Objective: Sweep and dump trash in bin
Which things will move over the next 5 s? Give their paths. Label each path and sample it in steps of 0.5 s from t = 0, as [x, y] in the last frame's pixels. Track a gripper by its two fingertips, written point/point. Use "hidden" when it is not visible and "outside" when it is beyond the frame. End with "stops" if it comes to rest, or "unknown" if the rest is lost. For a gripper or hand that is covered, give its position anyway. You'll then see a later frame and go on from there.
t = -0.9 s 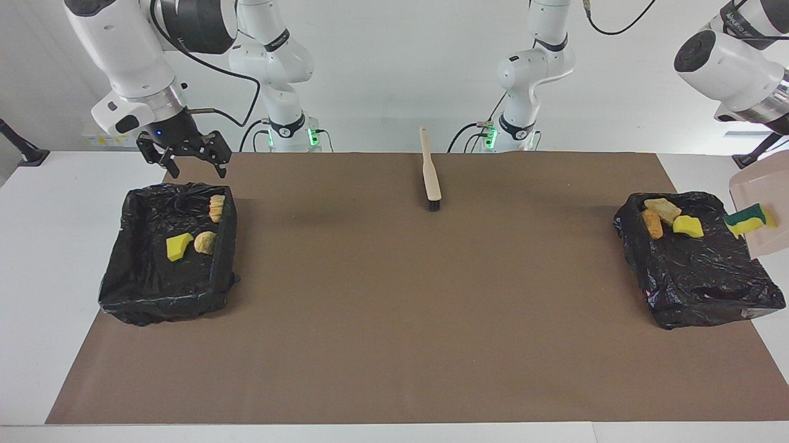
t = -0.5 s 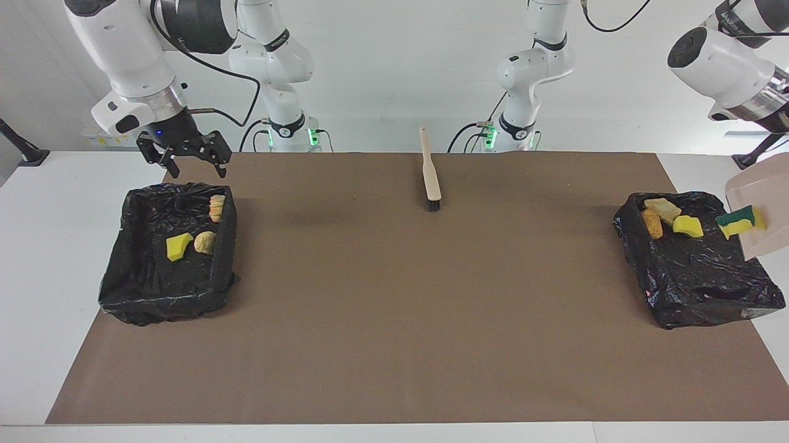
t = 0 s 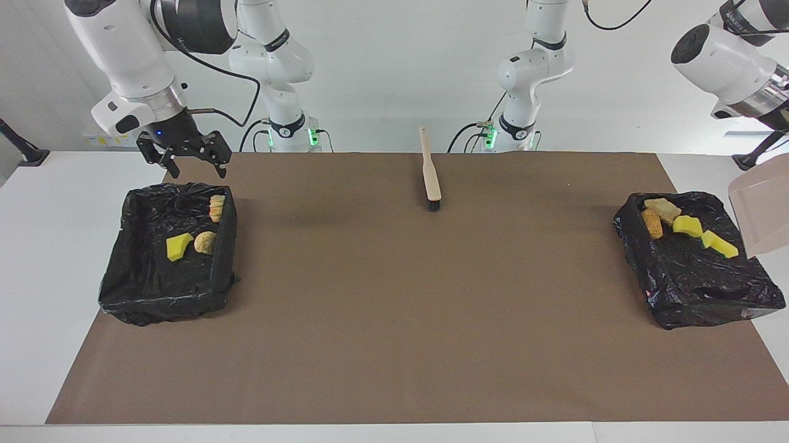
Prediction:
beige plastic dustpan: [774, 202] [747, 210] [697, 221] [615, 226] [547, 232] [504, 261] [476, 300] [458, 293] [450, 294] stops
robot's left gripper: outside outside [759, 172]/[769, 179] [648, 185]/[660, 191] [580, 185]/[592, 191] [516, 217]/[529, 220] [468, 251]/[480, 252] [446, 246]/[457, 246] [439, 243]/[455, 244] [439, 237]/[472, 238] [509, 208]/[547, 209]

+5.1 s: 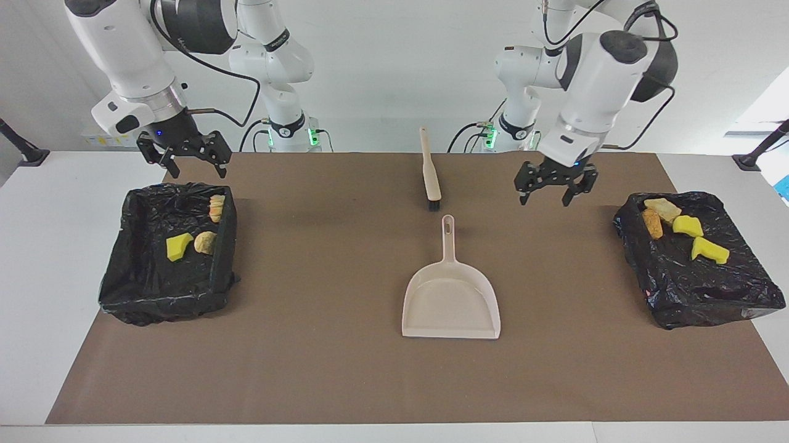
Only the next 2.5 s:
robot's left gripper: [523, 204]/[562, 204] [631, 184]/[677, 182] [633, 174]/[680, 174] [618, 156]/[663, 157] [617, 156]/[662, 157] [607, 152]/[651, 154]

